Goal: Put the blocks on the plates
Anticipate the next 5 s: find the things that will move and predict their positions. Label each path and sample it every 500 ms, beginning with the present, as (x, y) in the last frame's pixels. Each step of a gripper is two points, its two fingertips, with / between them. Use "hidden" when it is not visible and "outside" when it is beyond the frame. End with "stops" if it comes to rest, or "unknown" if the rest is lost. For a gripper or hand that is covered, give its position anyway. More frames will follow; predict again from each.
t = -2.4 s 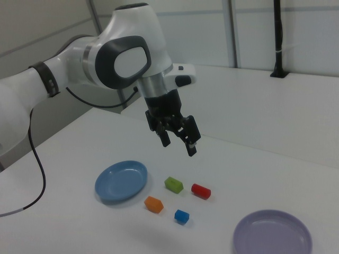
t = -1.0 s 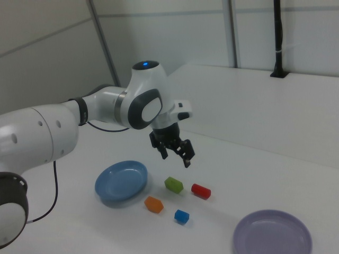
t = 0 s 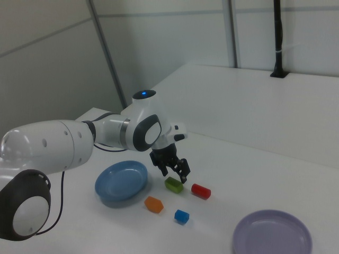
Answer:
green block: (174, 185) (174, 184) (161, 180) (133, 170) (124, 169) (127, 173) (129, 175) stops
orange block: (154, 204) (154, 204) (154, 204) (154, 204) (154, 204) (154, 204) (154, 204) (154, 204) (149, 195) (144, 185) (139, 176)
gripper: (184, 182)/(167, 175) (183, 190)/(169, 185) (178, 178)/(166, 173) (136, 164)/(124, 161) (132, 176)/(119, 173) (138, 171)/(121, 168) (165, 188)/(141, 187) (164, 201)/(140, 200) (162, 205)/(144, 204) (161, 204)/(146, 203) (145, 177)/(131, 177)

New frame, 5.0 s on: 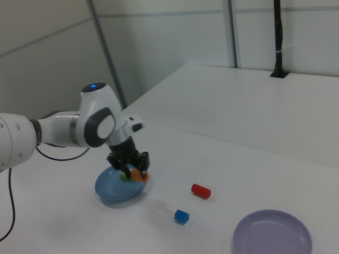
orange block: (139, 176) (130, 184) (120, 192) (120, 192) (120, 192) (120, 192) (120, 192) (120, 192) (120, 192) hidden hidden
red cylinder: (201, 191) (201, 191) (201, 191) (201, 191) (201, 191) (201, 191) (209, 188) (218, 185) (233, 191) (271, 229) (279, 237)
gripper: (145, 177)/(131, 177) (119, 183)/(107, 184) (127, 181)/(109, 182) (177, 180)/(155, 175) (196, 193)/(175, 185) (207, 192)/(186, 184) (209, 195)/(189, 188) (215, 192)/(200, 186) (245, 190)/(228, 184) (292, 239)/(271, 229) (291, 235)/(264, 224)

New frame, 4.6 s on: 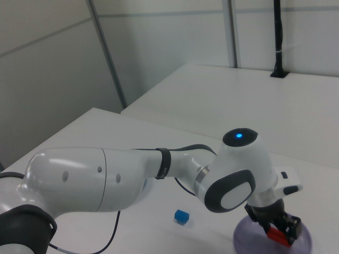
blue block: (182, 216) (182, 216) (182, 216) (183, 215) (183, 214) (190, 216) (217, 226) (245, 235) (261, 241) stops
gripper: (291, 242)/(270, 232) (291, 232)/(262, 220) (225, 206)/(199, 197) (196, 218)/(172, 210) (192, 221)/(175, 216) (198, 214)/(188, 210) (254, 223)/(242, 219) (263, 243)/(250, 239) (270, 236)/(242, 227) (208, 196)/(188, 185) (182, 171)/(163, 161)

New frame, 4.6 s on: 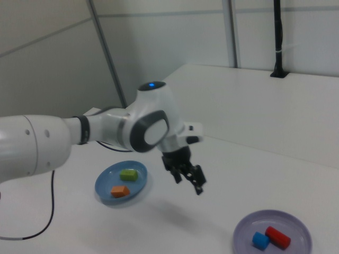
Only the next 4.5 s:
gripper: (199, 193)/(180, 182) (179, 167)/(160, 157) (171, 146)/(152, 137) (167, 133)/(146, 125) (166, 135)/(145, 127) stops

